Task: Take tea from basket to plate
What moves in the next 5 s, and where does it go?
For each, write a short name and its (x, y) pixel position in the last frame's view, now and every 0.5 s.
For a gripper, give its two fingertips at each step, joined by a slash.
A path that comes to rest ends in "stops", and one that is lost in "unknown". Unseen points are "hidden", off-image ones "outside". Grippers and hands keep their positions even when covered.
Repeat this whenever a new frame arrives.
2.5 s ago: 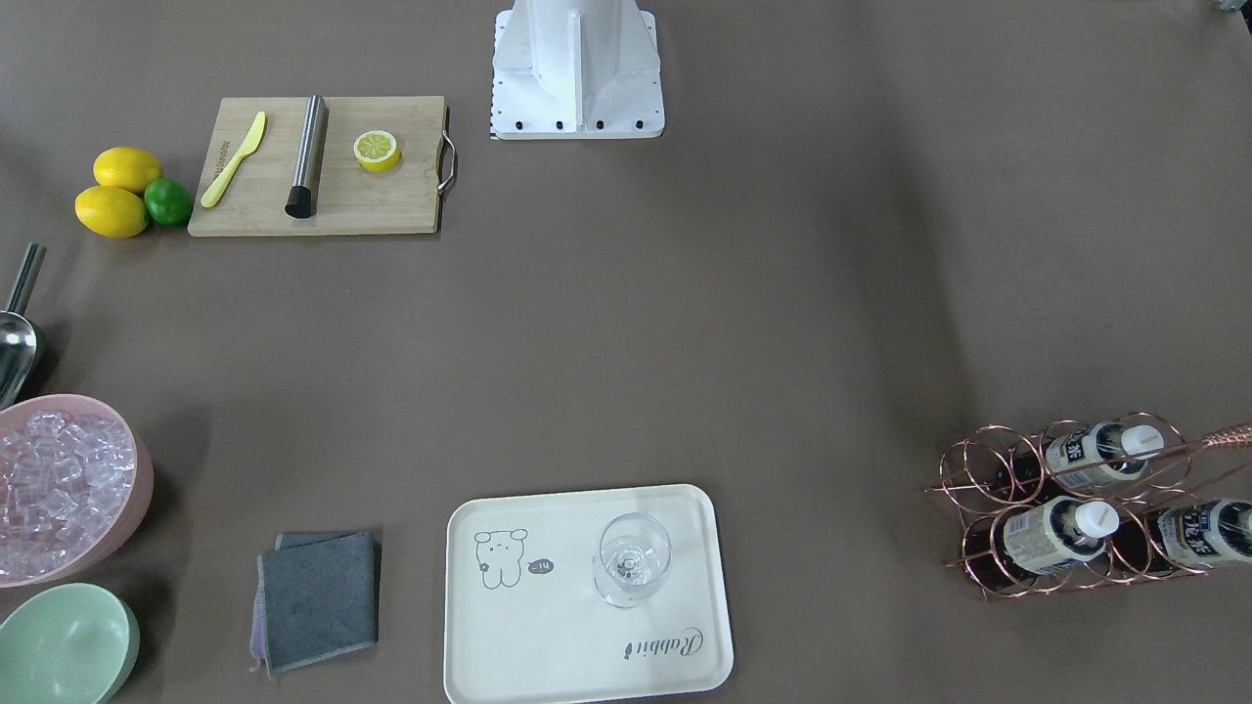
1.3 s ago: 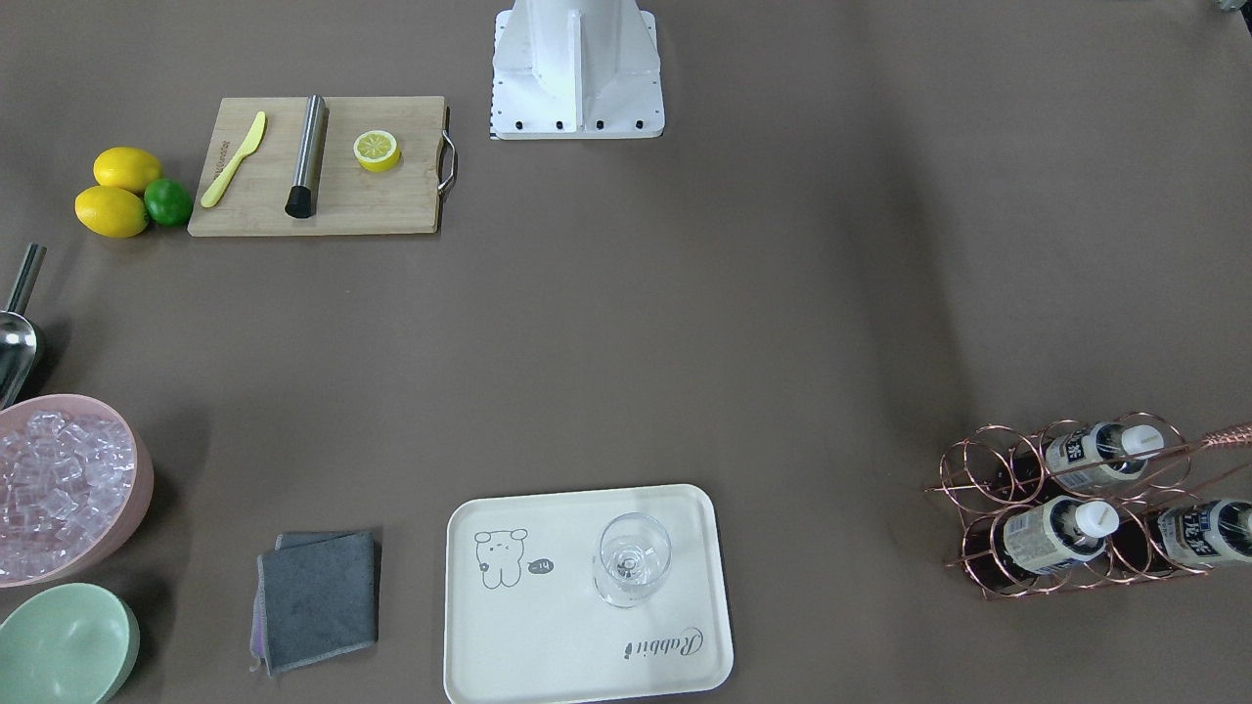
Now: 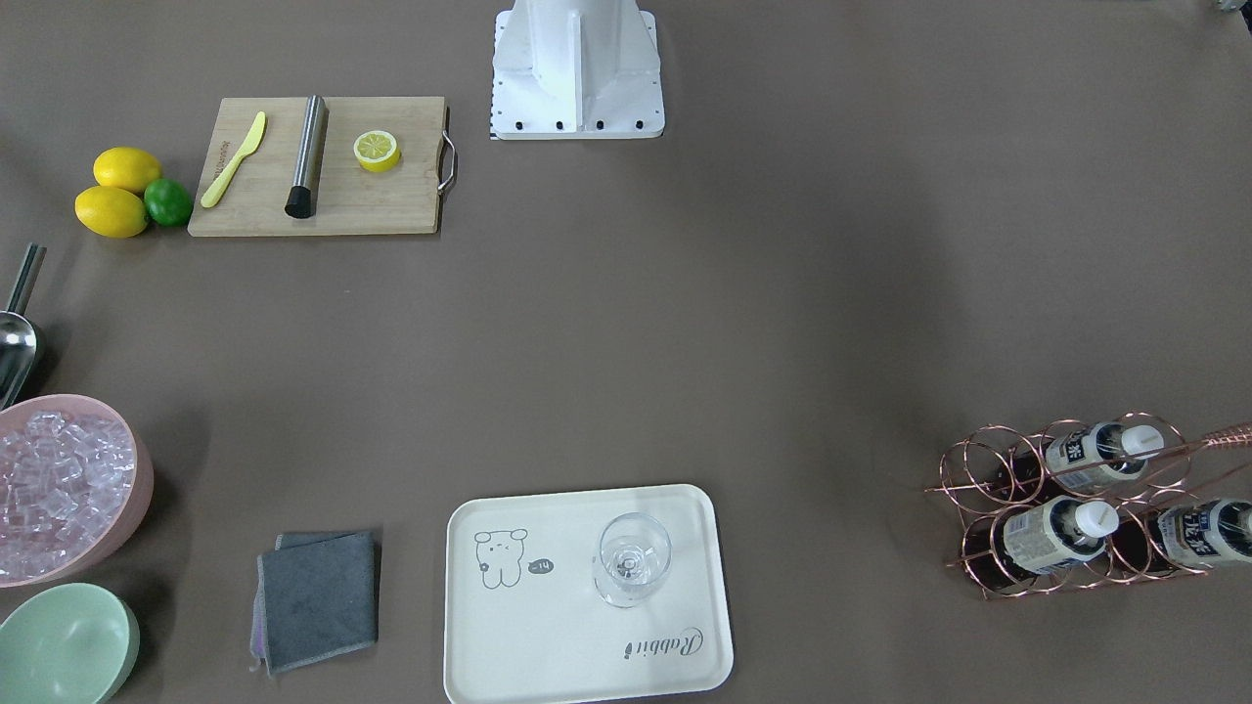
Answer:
copper wire basket: (1082, 505) (1082, 505) (1082, 505) (1082, 504) (1081, 493) (1080, 481) (1057, 443) (1021, 390) (985, 336) (892, 294) (796, 251)
white-capped tea bottle: (1039, 542) (1039, 542) (1039, 542) (1039, 542) (1047, 543) (1055, 545) (1029, 508) (984, 450) (939, 391) (841, 341) (741, 292)
white-capped tea bottle: (1078, 460) (1078, 460) (1078, 460) (1078, 459) (1078, 449) (1078, 440) (1054, 400) (1017, 344) (979, 288) (890, 248) (798, 210)
white-capped tea bottle: (1189, 536) (1189, 536) (1189, 536) (1189, 535) (1189, 514) (1189, 493) (1170, 454) (1139, 406) (1108, 358) (1005, 317) (899, 277)
robot's left gripper: outside outside outside/(1211, 360) outside/(1201, 382) outside/(1215, 406) outside outside (1225, 292)/(1204, 269) (1124, 202)/(1105, 180) (941, 107)/(925, 87) (798, 91)/(791, 71)

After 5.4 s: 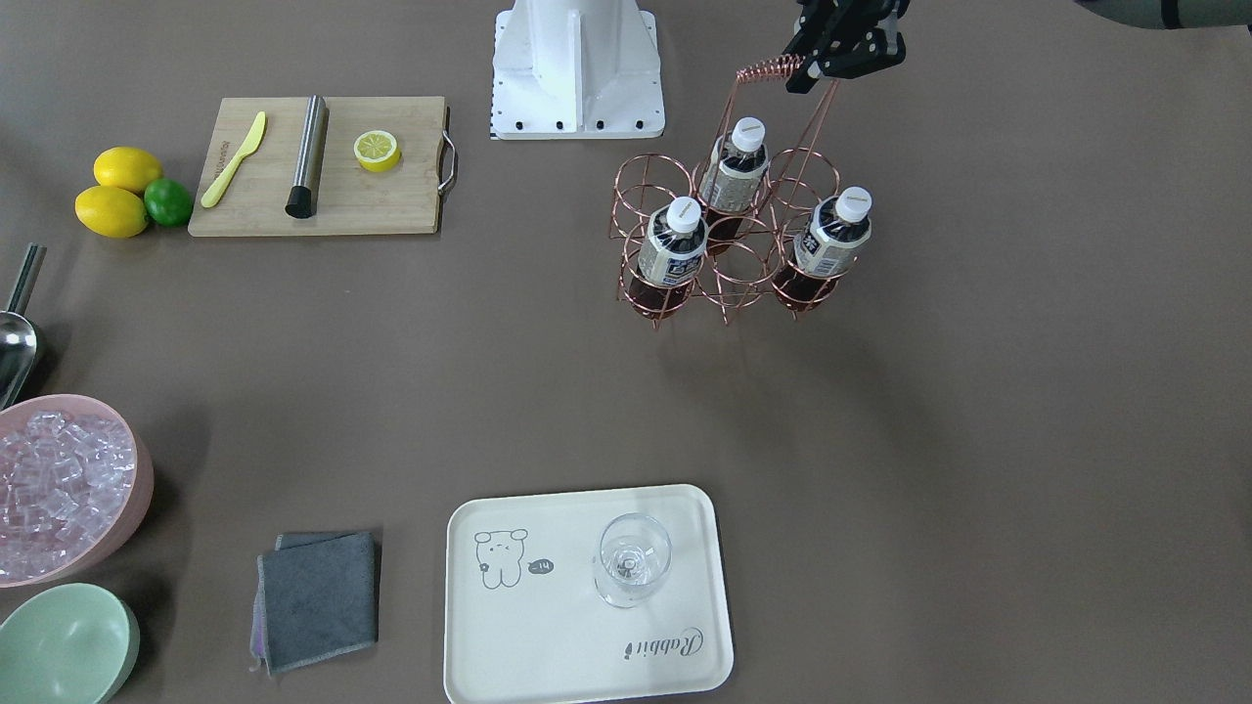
copper wire basket: (728, 221) (689, 224) (649, 226) (628, 230) (611, 233) stops
white-capped tea bottle: (669, 256) (624, 259) (580, 262) (558, 260) (540, 258) stops
white-capped tea bottle: (732, 182) (691, 186) (650, 191) (628, 193) (611, 196) stops
white-capped tea bottle: (824, 248) (777, 257) (730, 265) (707, 265) (687, 264) stops
robot's left gripper: (761, 140)/(756, 120) (714, 149)/(711, 130) (674, 147)/(671, 128) (643, 136)/(640, 116) (628, 155)/(626, 137) stops
robot's right gripper: outside outside outside outside (4, 259)/outside (212, 273)/(158, 263) (410, 254)/(355, 234) (525, 259)/(466, 229) (569, 249)/(523, 227) (567, 244)/(538, 230) (556, 240)/(531, 228)

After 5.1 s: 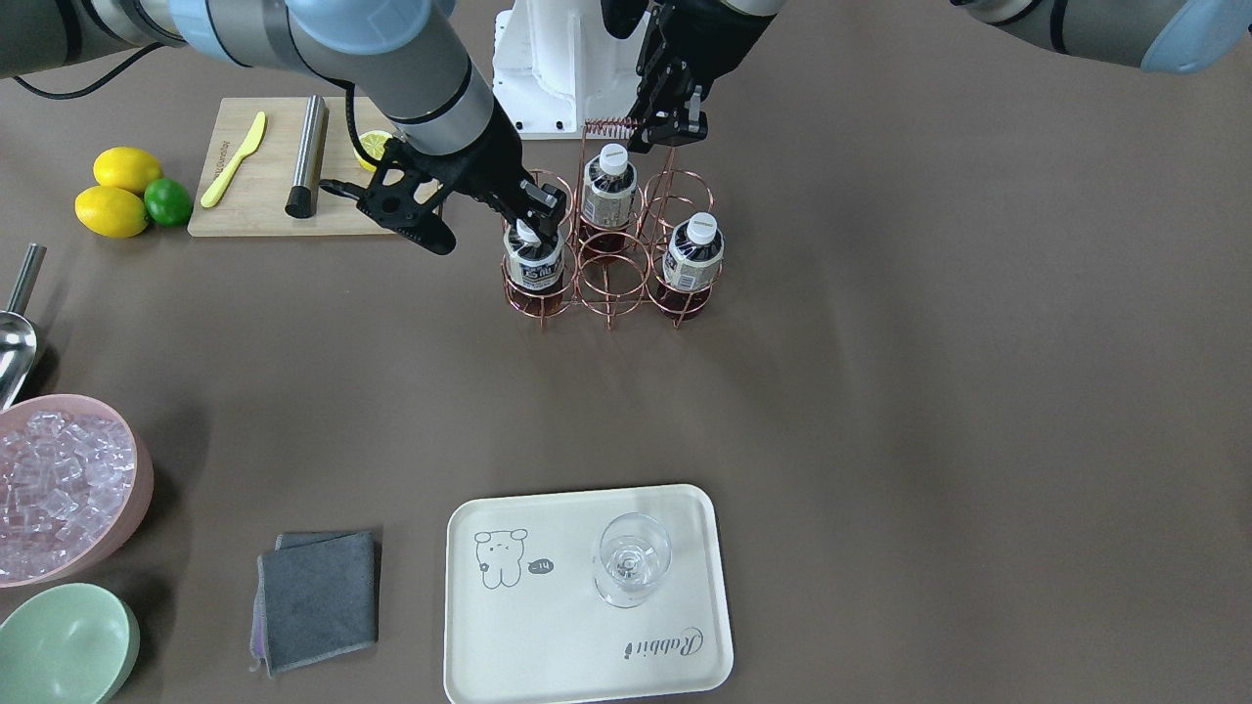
copper wire basket: (608, 235) (608, 235) (605, 238) (646, 256) (781, 303) (904, 350) (974, 394) (1043, 438) (1087, 480) (1104, 520) (1111, 536)
white-capped tea bottle: (534, 256) (503, 274) (443, 456) (418, 576) (467, 569) (507, 562) (510, 558) stops
white-capped tea bottle: (608, 196) (608, 195) (607, 202) (649, 220) (782, 260) (905, 301) (976, 344) (1048, 387) (1093, 431) (1110, 476) (1117, 493)
white-capped tea bottle: (691, 260) (690, 264) (689, 273) (738, 291) (892, 328) (1030, 366) (1094, 411) (1157, 456) (1195, 502) (1207, 549) (1211, 567)
robot's left gripper: (632, 155)/(630, 137) (632, 155)/(629, 136) (633, 151)/(631, 133) (668, 131)/(663, 112) (836, 137)/(823, 117) (1079, 218)/(1062, 197) (1198, 301)/(1180, 279) outside outside outside outside
robot's right gripper: (548, 235)/(522, 223) (469, 232)/(437, 219) (390, 420)/(351, 406) (413, 565)/(375, 555) (476, 549)/(439, 544) (503, 531)/(468, 528) (513, 522)/(459, 518) (408, 451)/(303, 444) (113, 350)/(8, 351) outside outside

